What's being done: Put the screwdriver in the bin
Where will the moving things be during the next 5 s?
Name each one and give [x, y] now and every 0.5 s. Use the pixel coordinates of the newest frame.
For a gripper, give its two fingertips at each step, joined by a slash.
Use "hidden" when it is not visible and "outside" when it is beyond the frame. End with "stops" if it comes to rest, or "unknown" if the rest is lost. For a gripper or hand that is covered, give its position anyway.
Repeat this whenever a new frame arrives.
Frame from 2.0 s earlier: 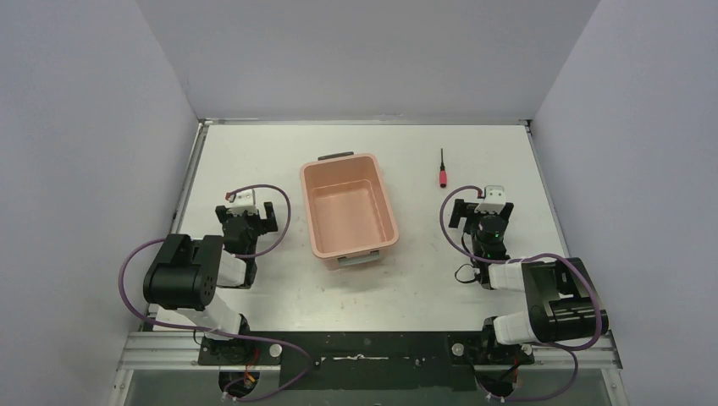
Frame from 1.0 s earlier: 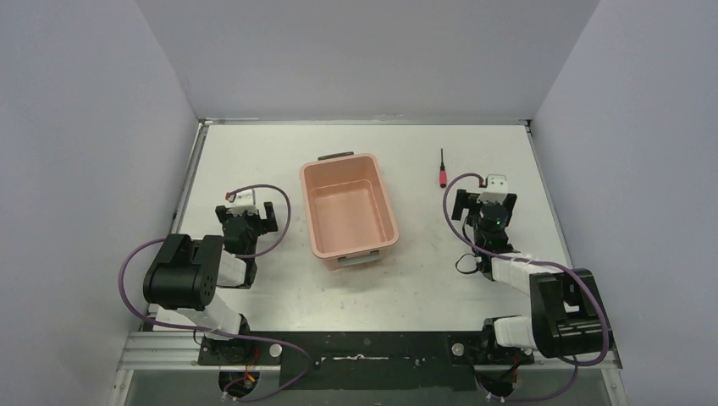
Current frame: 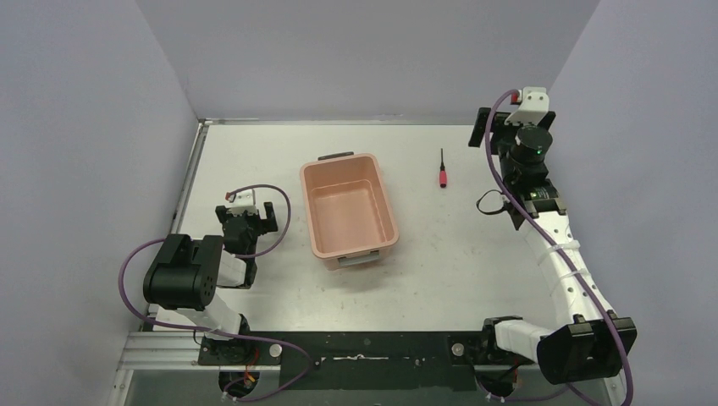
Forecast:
red-handled screwdriver: [442, 169] [442, 169] [442, 169] [442, 169] [442, 169] [444, 169] [445, 169] [452, 153] [465, 119] [470, 108] hidden
right gripper: [473, 144]/[538, 147] [473, 118]/[541, 123] [466, 113]/[526, 117] [448, 137]/[497, 138] [437, 164]/[466, 165] [438, 174]/[458, 174] [442, 177]/[452, 177] [447, 161]/[459, 161] [460, 129]/[472, 129] [455, 124]/[466, 124] [415, 144]/[426, 143]

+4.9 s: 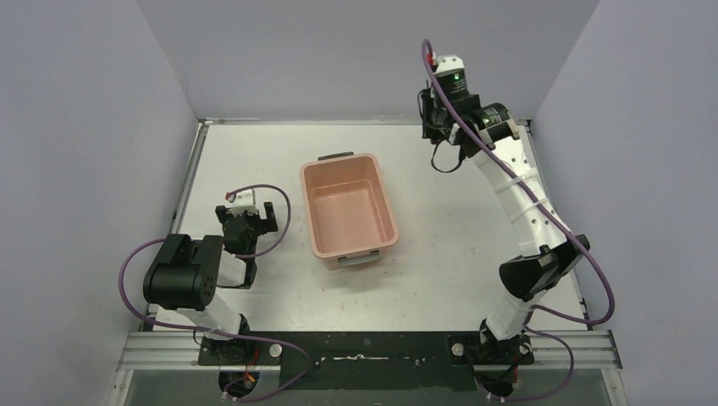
right gripper: [429, 137]/[440, 137] [377, 163]/[389, 162] [349, 191]/[359, 189] [357, 222]/[367, 219] [359, 233]/[369, 231] [358, 237]/[369, 235] [347, 241]/[383, 233] [341, 240]/[386, 229] [334, 219]/[382, 206] [327, 177]/[384, 161] [328, 168]/[387, 150]

